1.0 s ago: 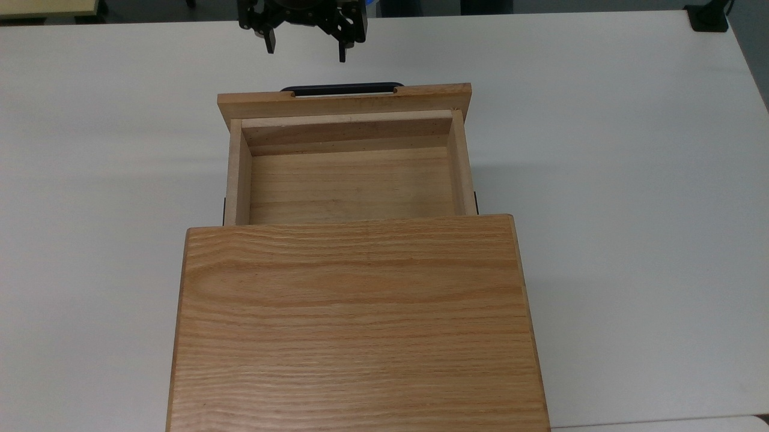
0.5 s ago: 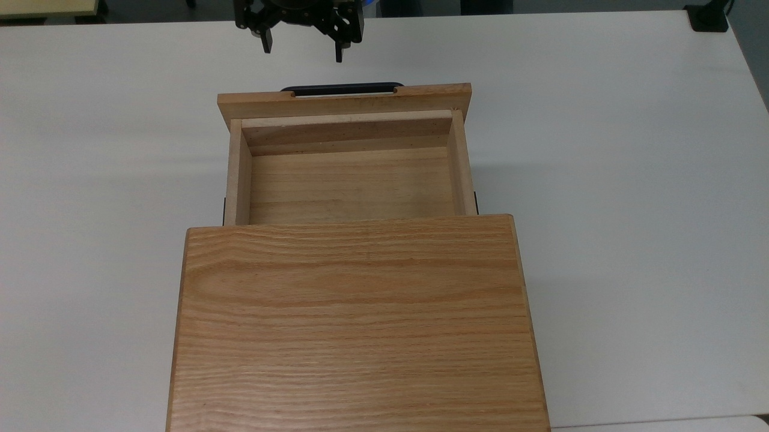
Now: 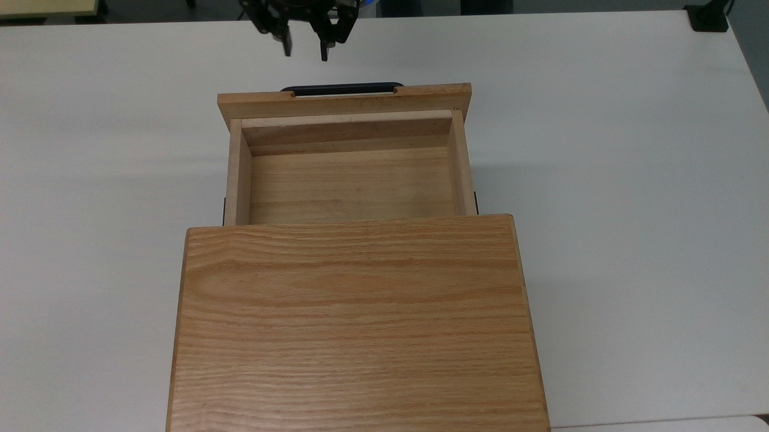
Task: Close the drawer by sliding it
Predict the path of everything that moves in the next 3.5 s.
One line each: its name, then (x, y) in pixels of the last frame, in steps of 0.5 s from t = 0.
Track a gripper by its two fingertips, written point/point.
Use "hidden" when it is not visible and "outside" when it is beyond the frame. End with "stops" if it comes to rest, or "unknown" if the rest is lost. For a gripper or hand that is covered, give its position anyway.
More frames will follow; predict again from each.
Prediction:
wooden drawer with black handle: (348, 168) (348, 168) (348, 174) (349, 207) (352, 275) (353, 307) stops
gripper: (290, 49)/(326, 53) (334, 53)/(335, 53) (345, 86)/(346, 86) (347, 135)/(348, 135) (348, 199)/(349, 199) (355, 239)/(355, 239) (350, 210)/(350, 210) (297, 92)/(328, 95)

